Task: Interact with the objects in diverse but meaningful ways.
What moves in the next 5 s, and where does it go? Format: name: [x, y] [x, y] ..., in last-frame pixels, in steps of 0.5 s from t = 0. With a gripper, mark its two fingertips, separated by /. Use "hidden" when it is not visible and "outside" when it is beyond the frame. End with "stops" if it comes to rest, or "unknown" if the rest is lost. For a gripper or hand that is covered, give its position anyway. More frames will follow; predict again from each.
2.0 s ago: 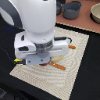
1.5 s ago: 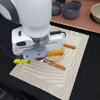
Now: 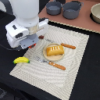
red toy tomato: [32, 44] [34, 45] [36, 45] [37, 44] stops
gripper: [27, 45]/[34, 41] [30, 46]/[37, 42] [29, 47]/[40, 41] [32, 42]/[43, 35] [36, 36]/[44, 28] [37, 34]/[41, 25] [35, 34]/[40, 26] [33, 35]/[37, 26] [34, 36]/[37, 28] [34, 39]/[37, 30] [34, 40]/[37, 31]

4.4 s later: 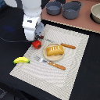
brown toy sausage: [37, 37] [37, 37] [37, 37] [38, 37] [41, 30] [46, 19] [53, 12] [60, 6] [65, 3] [69, 3] [71, 3]
gripper: [34, 38]/[37, 30] [34, 40]/[37, 31] [34, 39]/[36, 33] [35, 37]/[35, 35] [39, 31]/[39, 29] [44, 19]/[44, 17] [52, 12]/[51, 11] [60, 5]/[59, 4] [65, 2]/[64, 1] [69, 2]/[68, 1] [71, 3]/[70, 1]

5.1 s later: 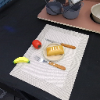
brown toy sausage: [71, 3] [72, 12] [72, 12] [72, 12] [72, 12] [72, 12] [72, 12] [72, 12] hidden hidden hidden
gripper: [72, 3]/[71, 1] [74, 2]/outside [76, 1]/outside outside [76, 2]/outside [75, 6]/outside [73, 10]/[76, 2] [71, 14]/[74, 6] [69, 17]/[72, 9] [69, 16]/[71, 13] [70, 15]/[70, 15]

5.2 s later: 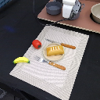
brown toy sausage: hidden hidden hidden hidden hidden hidden hidden [47, 28] [45, 29] [44, 29] [44, 29]
gray two-handled pot: [72, 11] [73, 6] [73, 1] [70, 5] [65, 13] [59, 18] [53, 23] [47, 27] [45, 28] stops
gripper: [70, 15]/[70, 15] [74, 6]/[74, 6] outside [68, 5]/[68, 5] [63, 14]/[63, 14] [56, 20]/[56, 20] [49, 25]/[49, 25] [43, 30]/[43, 30] [40, 30]/[40, 30] [43, 25]/[44, 21] [43, 18]/[45, 10]

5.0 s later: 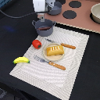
red toy tomato: [37, 44] [37, 44] [37, 44] [37, 44] [37, 44] [37, 44] [37, 45] [38, 43] [41, 35] [45, 28] [48, 23]
gripper: [43, 18]/[45, 10] [42, 27]/[45, 18] [35, 36]/[43, 26] [33, 39]/[42, 31] [33, 43]/[42, 35] [33, 48]/[41, 40] [33, 50]/[39, 44] [34, 48]/[40, 42] [38, 39]/[43, 34] [42, 30]/[47, 25] [46, 25]/[50, 20]

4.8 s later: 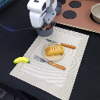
red toy tomato: [47, 25] [48, 21] [47, 22] [47, 29] [48, 28] [49, 28] [48, 28] [48, 28] hidden hidden hidden
gripper: [45, 27]/[49, 22] [47, 24]/[50, 19] [45, 24]/[48, 19] [45, 25]/[49, 17] [47, 12]/[51, 5] [51, 11]/[55, 4] [54, 16]/[59, 7] [53, 23]/[59, 14] [50, 36]/[58, 27] [49, 46]/[52, 35] [53, 50]/[53, 39]

